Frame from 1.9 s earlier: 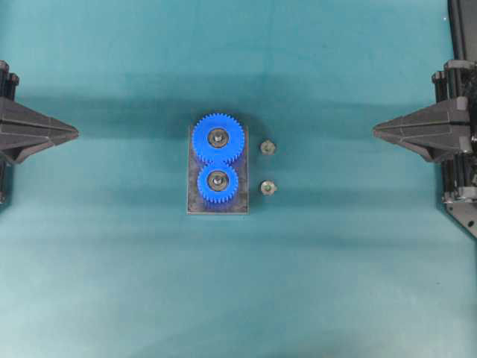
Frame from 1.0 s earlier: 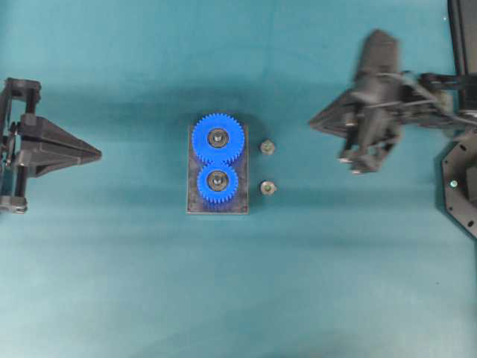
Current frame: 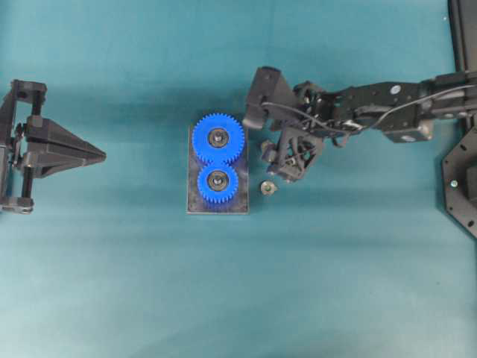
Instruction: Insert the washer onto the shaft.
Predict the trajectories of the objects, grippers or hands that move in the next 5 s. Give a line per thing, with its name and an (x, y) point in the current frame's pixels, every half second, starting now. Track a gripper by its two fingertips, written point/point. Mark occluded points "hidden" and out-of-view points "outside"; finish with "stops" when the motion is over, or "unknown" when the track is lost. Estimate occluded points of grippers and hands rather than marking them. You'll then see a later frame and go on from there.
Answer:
small metal washer: (268, 147) (268, 147) (268, 147) (264, 146) (243, 142) (222, 139) (218, 137) stops
robot's right gripper: (261, 161)/(273, 127) (262, 163)/(272, 132) (265, 153)/(270, 140) (265, 156)/(269, 143) (233, 143)/(237, 129) (214, 142)/(217, 127) (215, 144)/(219, 130) (214, 143)/(218, 129) (213, 144)/(217, 125) (211, 144)/(218, 116) (272, 193)/(276, 163)

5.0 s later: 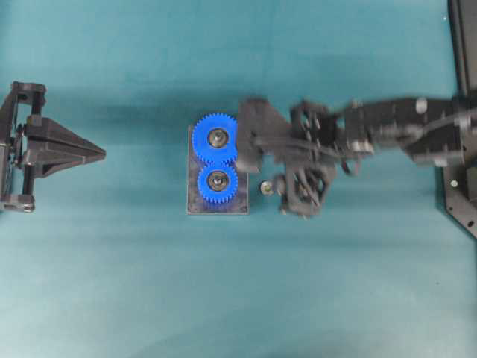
small metal washer: (268, 187) (268, 187) (268, 187) (268, 187) (263, 186) (219, 181) stops
robot's right gripper: (272, 191)/(276, 160) (264, 210)/(269, 177) (264, 202)/(269, 174) (266, 195)/(268, 181) (262, 196)/(264, 181) (220, 190)/(221, 174) (216, 185)/(217, 169) (215, 186)/(217, 170) (215, 192)/(216, 176) (219, 192)/(220, 176) (216, 204)/(219, 165)

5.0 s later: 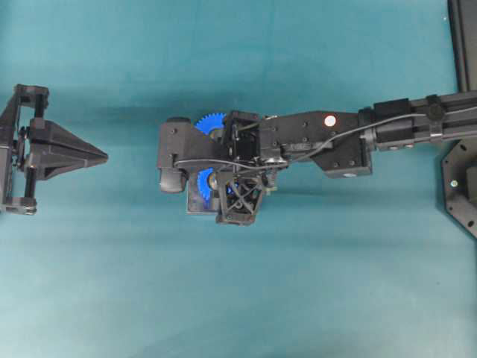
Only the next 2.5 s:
robot's right gripper: (216, 204)/(219, 165) (221, 197)/(223, 159) (238, 181)/(241, 146) (259, 178)/(261, 142) (267, 177)/(269, 141) (270, 178)/(272, 142)

